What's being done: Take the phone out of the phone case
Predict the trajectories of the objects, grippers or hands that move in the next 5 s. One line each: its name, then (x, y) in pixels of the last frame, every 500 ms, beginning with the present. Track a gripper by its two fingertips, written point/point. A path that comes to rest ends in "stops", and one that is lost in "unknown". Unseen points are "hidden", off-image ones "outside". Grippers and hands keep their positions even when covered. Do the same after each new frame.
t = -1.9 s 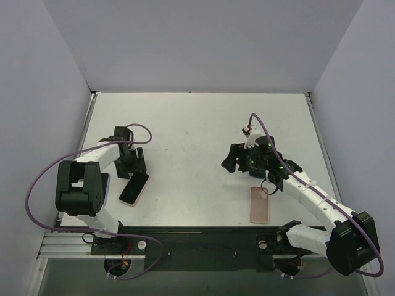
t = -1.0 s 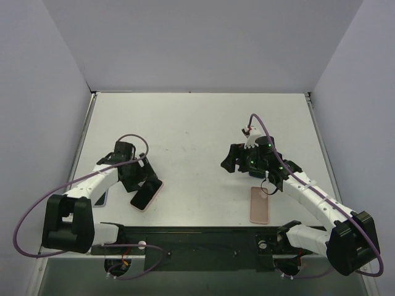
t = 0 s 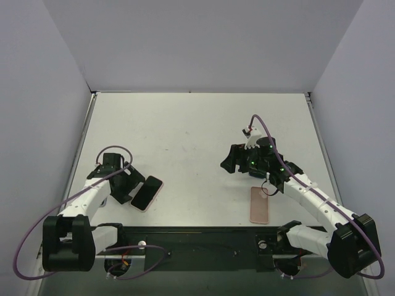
black phone: (147, 193) (155, 193) (157, 192) (158, 191) (164, 179) (169, 169) (172, 166) (204, 161) (213, 176) (210, 197) (209, 201)
pink phone case: (147, 193) (155, 193) (157, 192) (158, 191) (165, 179) (170, 169) (172, 165) (205, 161) (213, 175) (210, 197) (209, 201)
robot's left gripper: (132, 198)/(145, 183) (146, 203)/(162, 191) (147, 199)/(165, 191) (149, 197)/(166, 192) (159, 191)/(170, 178) (169, 178)/(171, 161) (174, 178)/(174, 160) (176, 181)/(177, 166) (182, 157)/(191, 157) (201, 191)/(203, 199) (204, 202)/(204, 203)
robot's right gripper: (221, 165)/(235, 162) (221, 165)/(235, 162) (221, 165)/(234, 162) (221, 167)/(234, 164) (194, 187)/(208, 179) (178, 184)/(188, 179) (172, 174)/(175, 173) (203, 168)/(206, 167) (214, 182)/(217, 180) (212, 203)/(213, 201) (212, 206)/(213, 203)

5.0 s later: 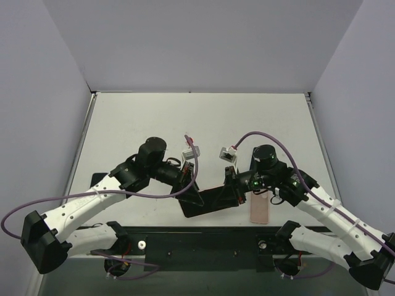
black phone: (209, 201) (199, 176) (193, 165) (190, 166) (189, 170) (191, 174) (191, 174) (191, 174) (191, 176) (188, 180) (186, 187)
pink phone case: (209, 201) (199, 176) (193, 165) (190, 166) (189, 170) (191, 174) (191, 174) (191, 174) (191, 176) (189, 180) (187, 186)
robot's left gripper: (204, 202)/(204, 203) (197, 173)/(198, 174) (190, 157)/(191, 157) (188, 156)/(188, 156) (190, 147)/(191, 147) (199, 158)/(200, 158) (199, 157)/(199, 157) (200, 158)/(200, 159) (202, 159)/(202, 159) (200, 169)/(199, 170) (199, 175)/(197, 176)
robot's right gripper: (212, 205)/(213, 203) (200, 188)/(208, 180) (186, 179)/(188, 176) (184, 173)/(184, 173) (192, 191)/(192, 190) (193, 191)/(194, 190) (199, 194)/(199, 189) (198, 199)/(197, 197) (199, 201)/(198, 198) (195, 211)/(193, 206) (193, 213)/(191, 208)

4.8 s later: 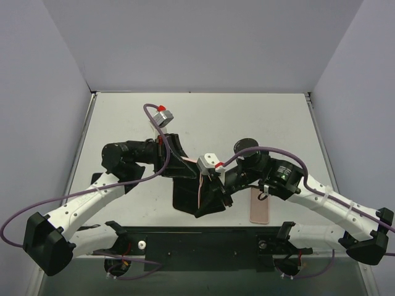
black phone: (186, 186) (185, 190) (185, 181) (187, 160) (188, 151) (187, 149) (186, 150) (183, 152) (185, 151) stops
pink phone case: (188, 185) (186, 189) (186, 180) (187, 160) (188, 151) (187, 149) (186, 150) (184, 152) (185, 151) stops
robot's left gripper: (199, 174)/(198, 175) (198, 180)/(195, 181) (204, 175)/(203, 175) (187, 139)/(187, 139) (184, 132)/(184, 131) (183, 130)/(183, 129) (184, 130)/(183, 129) (189, 133)/(187, 132) (191, 132)/(190, 130) (193, 132)/(193, 131) (194, 133)/(194, 133)
robot's right gripper: (194, 213)/(192, 208) (191, 218)/(189, 213) (192, 209)/(192, 203) (197, 187)/(208, 173) (185, 173)/(189, 165) (183, 171)/(185, 167) (182, 173)/(183, 170) (181, 180)/(183, 175) (193, 186)/(199, 173) (196, 188)/(200, 177) (191, 180)/(192, 175)

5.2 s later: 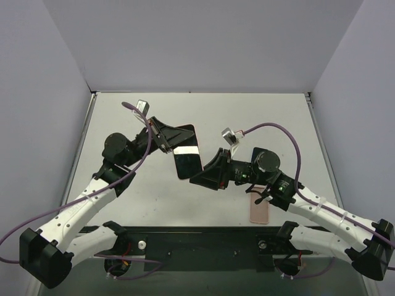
robot's left gripper: (193, 133)/(193, 132) (192, 130)/(192, 129) (191, 128)/(190, 128) (191, 131)/(190, 130) (194, 133)/(194, 133) (192, 139)/(193, 139) (191, 139)/(192, 138) (189, 139)/(190, 139) (190, 140)/(191, 140) (191, 141)/(192, 141) (190, 138)/(191, 138)
robot's right gripper: (190, 179)/(191, 176) (189, 178)/(189, 175) (186, 180)/(185, 174) (183, 178)/(182, 174) (204, 182)/(215, 170) (209, 176)/(212, 175) (194, 178)/(197, 177) (190, 177)/(193, 177) (192, 179)/(194, 179) (192, 181)/(195, 180) (196, 182)/(199, 180)

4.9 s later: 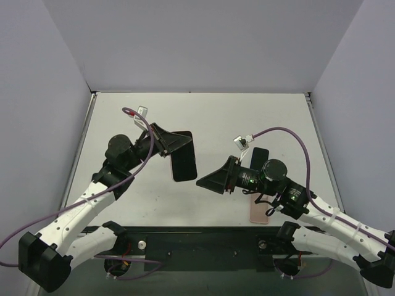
black phone: (183, 156) (185, 156) (188, 154) (191, 152) (194, 149) (198, 145) (201, 142) (203, 144) (224, 161) (245, 162) (252, 163)
pink phone case: (183, 156) (185, 156) (188, 154) (191, 152) (194, 149) (198, 145) (201, 142) (202, 144) (187, 144) (218, 186) (239, 202)
robot's left gripper: (190, 138)/(191, 138) (192, 139)/(192, 138) (193, 139)/(193, 139) (199, 141)/(199, 140) (190, 147)/(190, 146) (188, 155)/(188, 156) (188, 158)/(188, 159) (195, 159)/(196, 159) (184, 158)/(185, 158) (215, 209)/(216, 209) (235, 213)/(235, 213)
robot's right gripper: (197, 182)/(200, 180) (194, 181)/(197, 179) (190, 178)/(193, 177) (190, 165)/(191, 166) (195, 155)/(195, 156) (199, 151)/(199, 152) (202, 148)/(201, 149) (202, 151)/(202, 152) (224, 168)/(225, 168) (246, 168)/(248, 168) (249, 170)/(251, 170)

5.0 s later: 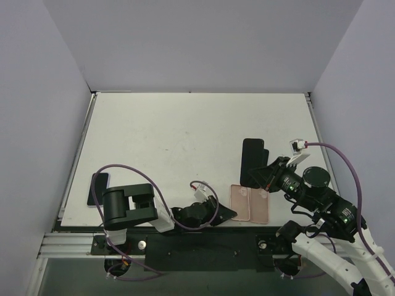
black phone: (252, 163) (250, 162) (248, 159) (246, 150) (238, 149) (234, 153) (232, 156) stops
robot's left gripper: (235, 213)/(236, 213) (233, 215)/(234, 214) (231, 221)/(239, 212) (212, 218)/(224, 209) (179, 177)/(191, 172) (164, 167)/(178, 164) (159, 157)/(174, 153) (121, 170)/(136, 155) (84, 187)/(95, 170) (81, 184)/(94, 169) (86, 184)/(99, 170)
robot's right gripper: (249, 170)/(251, 170) (248, 169)/(250, 169) (244, 166)/(247, 166) (244, 155)/(246, 156) (236, 153)/(238, 154) (231, 156)/(233, 157) (234, 162)/(239, 166) (231, 160)/(243, 165) (225, 159)/(237, 161) (225, 155)/(235, 157) (226, 154)/(235, 155)

